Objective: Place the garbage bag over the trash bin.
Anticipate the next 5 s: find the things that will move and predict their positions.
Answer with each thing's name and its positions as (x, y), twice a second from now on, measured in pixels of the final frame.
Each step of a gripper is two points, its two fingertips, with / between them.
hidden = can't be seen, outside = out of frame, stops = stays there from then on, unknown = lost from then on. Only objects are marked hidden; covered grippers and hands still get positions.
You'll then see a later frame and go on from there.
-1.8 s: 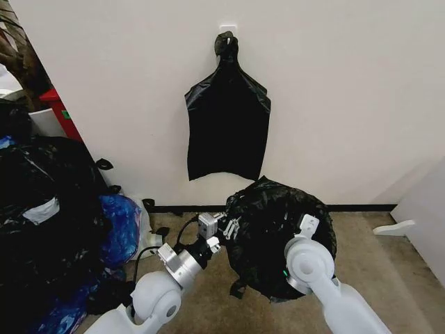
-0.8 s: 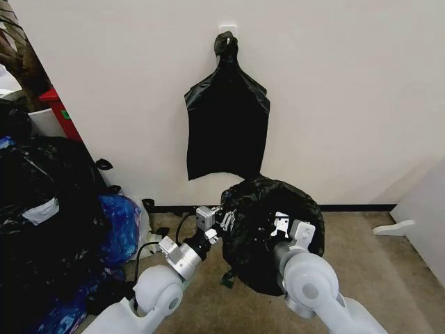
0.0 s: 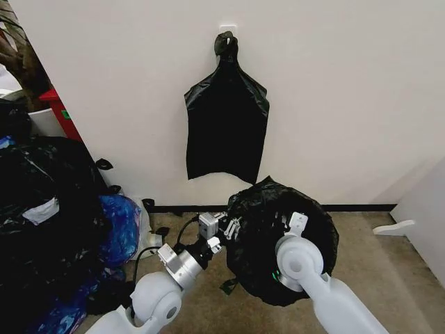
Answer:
black garbage bag: (282, 241) (264, 236) (251, 225) (243, 227) (242, 218) (241, 209) (245, 205) (249, 202) (249, 204) (247, 211) (248, 228)
pale green trash bin: (280, 246) (264, 239) (252, 227) (245, 227) (244, 220) (243, 213) (246, 209) (251, 206) (251, 207) (249, 213) (250, 230)
robot's left gripper: (244, 204)/(246, 204) (232, 201)/(233, 201) (218, 196)/(220, 196) (205, 202)/(206, 202) (197, 198)/(198, 198) (198, 199)/(198, 198) (204, 198)/(204, 197) (210, 197)/(211, 196) (212, 195)/(212, 194) (208, 194)/(209, 193) (207, 207)/(209, 207)
robot's right gripper: (262, 218)/(262, 218) (247, 221)/(247, 221) (261, 223)/(261, 223) (266, 208)/(265, 208) (317, 221)/(302, 215) (293, 249)/(276, 234) (288, 253)/(270, 239) (295, 252)/(276, 240) (292, 256)/(273, 246) (292, 251)/(268, 250) (313, 233)/(287, 228)

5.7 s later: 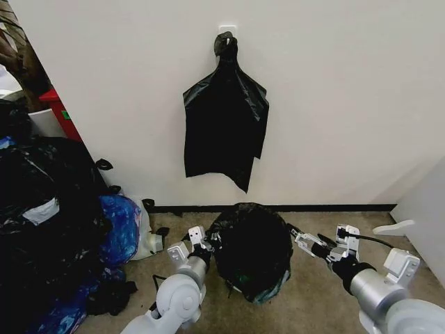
black garbage bag: (251, 252) (249, 254) (246, 256) stops
robot's left gripper: (218, 229)/(219, 228) (213, 234)/(225, 229) (194, 238)/(216, 232) (192, 240)/(217, 243) (205, 236)/(229, 245) (200, 239)/(215, 227) (187, 241)/(199, 231) (193, 256)/(207, 247) (192, 262)/(206, 254) (196, 272)/(211, 265) (194, 280)/(209, 273)
robot's right gripper: (315, 232)/(291, 224) (314, 232)/(290, 224) (312, 233)/(288, 224) (312, 231)/(289, 221) (311, 232)/(288, 223) (312, 237)/(289, 226) (311, 241)/(290, 229) (313, 237)/(291, 226) (313, 238)/(291, 227) (312, 235)/(290, 224) (310, 234)/(288, 224)

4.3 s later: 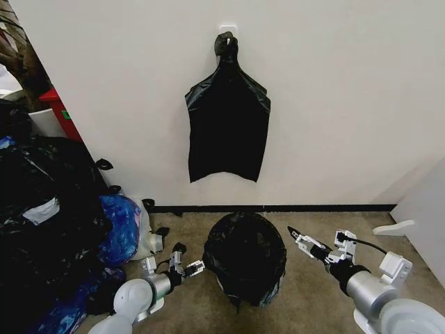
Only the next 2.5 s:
robot's left gripper: (196, 268)/(211, 261) (194, 277)/(209, 270) (193, 280)/(209, 273) (190, 272)/(207, 273) (160, 230)/(184, 240) (132, 222)/(166, 224)
robot's right gripper: (313, 238)/(291, 227) (312, 235)/(289, 224) (309, 233)/(286, 223) (314, 231)/(291, 220) (323, 219)/(295, 222) (344, 240)/(312, 239)

